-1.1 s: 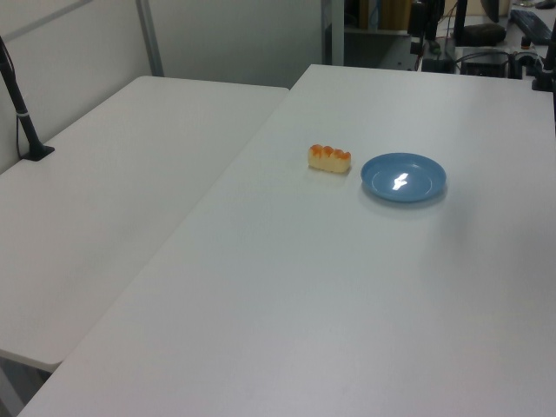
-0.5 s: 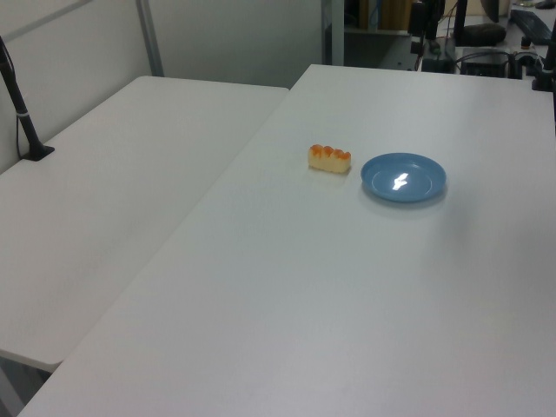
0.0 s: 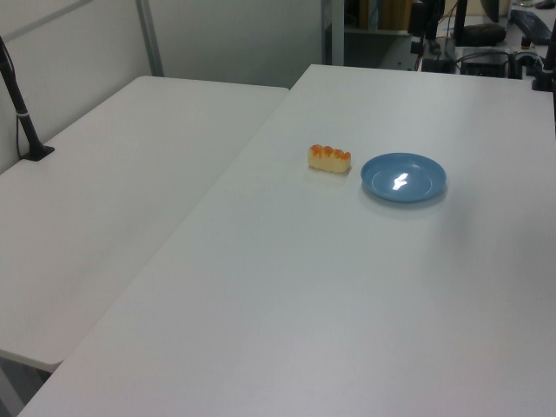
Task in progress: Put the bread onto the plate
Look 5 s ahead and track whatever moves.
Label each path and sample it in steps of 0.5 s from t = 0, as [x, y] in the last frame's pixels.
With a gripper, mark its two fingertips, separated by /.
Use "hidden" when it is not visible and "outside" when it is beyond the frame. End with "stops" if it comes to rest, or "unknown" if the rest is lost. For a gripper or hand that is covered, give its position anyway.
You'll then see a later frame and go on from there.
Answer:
bread roll: [329, 159] [329, 159] [329, 159] [329, 159] [329, 159] [330, 153] [349, 143] [397, 135] [403, 156] [399, 171] [402, 178]
gripper: [429, 40]/[416, 54] [411, 40]/[397, 54] [371, 73]/[354, 87] [348, 120]/[331, 136] [342, 142]/[324, 159] [336, 155]/[328, 163] [352, 131]/[346, 136] [404, 129]/[399, 136] [409, 161]/[406, 168] [405, 163]/[399, 175] [409, 155]/[397, 177]

